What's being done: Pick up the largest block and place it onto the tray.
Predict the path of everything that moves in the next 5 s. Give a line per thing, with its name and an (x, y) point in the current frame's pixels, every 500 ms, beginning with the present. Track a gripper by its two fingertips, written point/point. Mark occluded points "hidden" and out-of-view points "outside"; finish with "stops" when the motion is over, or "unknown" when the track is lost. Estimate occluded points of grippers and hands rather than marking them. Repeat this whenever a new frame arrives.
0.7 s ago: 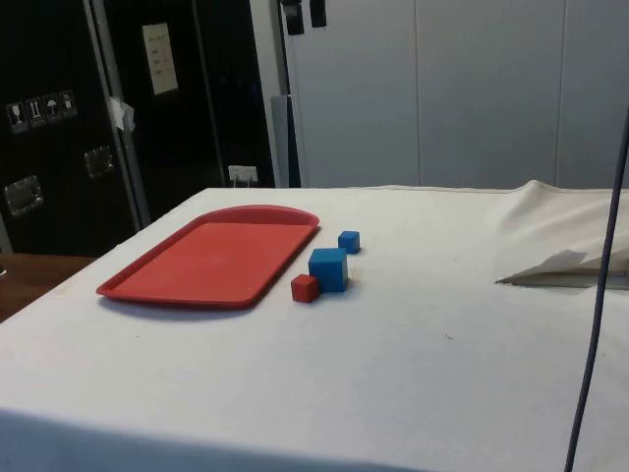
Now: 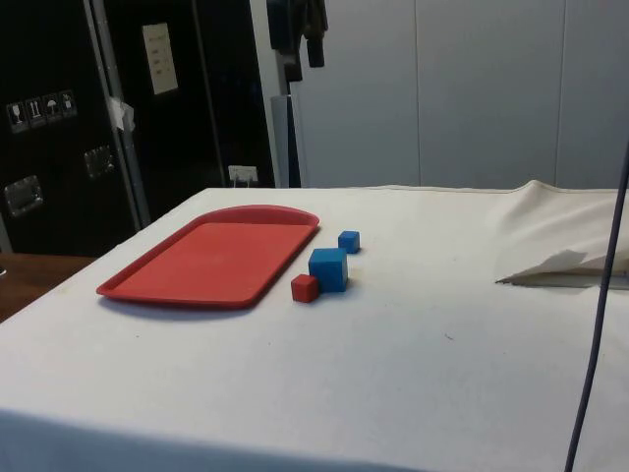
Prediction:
large blue cube: (328, 269) (328, 269) (328, 269) (328, 269) (328, 269) (328, 269) (328, 269) (328, 269) (328, 269) (327, 266) (319, 253)
robot gripper: (294, 80)/(316, 66) (299, 112)/(321, 95) (304, 142)/(324, 123) (308, 171)/(327, 149) (312, 198)/(330, 174) (315, 223)/(333, 197) (318, 246)/(334, 218) (322, 264)/(335, 235) (325, 272)/(334, 248) (326, 276)/(333, 255) (318, 264)/(325, 243)

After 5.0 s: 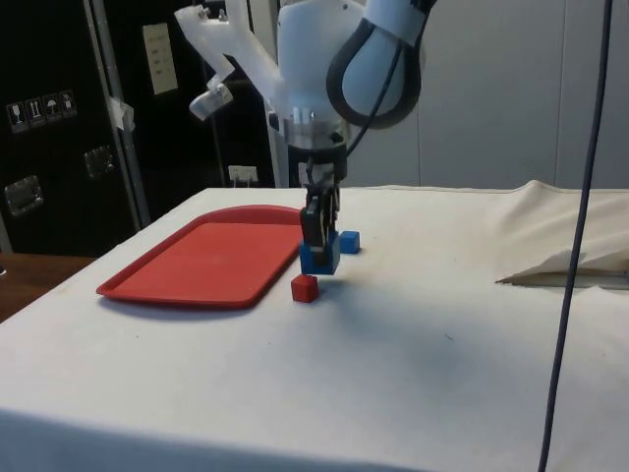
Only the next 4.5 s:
large blue cube: (319, 253) (295, 233) (272, 214) (248, 195) (232, 203) (221, 220) (219, 236) (222, 248) stops
robot gripper: (318, 264)/(325, 243) (294, 244)/(302, 224) (269, 224)/(278, 205) (244, 205)/(255, 186) (229, 214)/(240, 194) (217, 231)/(229, 210) (213, 245)/(228, 223) (209, 246)/(231, 223) (201, 227)/(225, 204) (196, 211)/(221, 189)

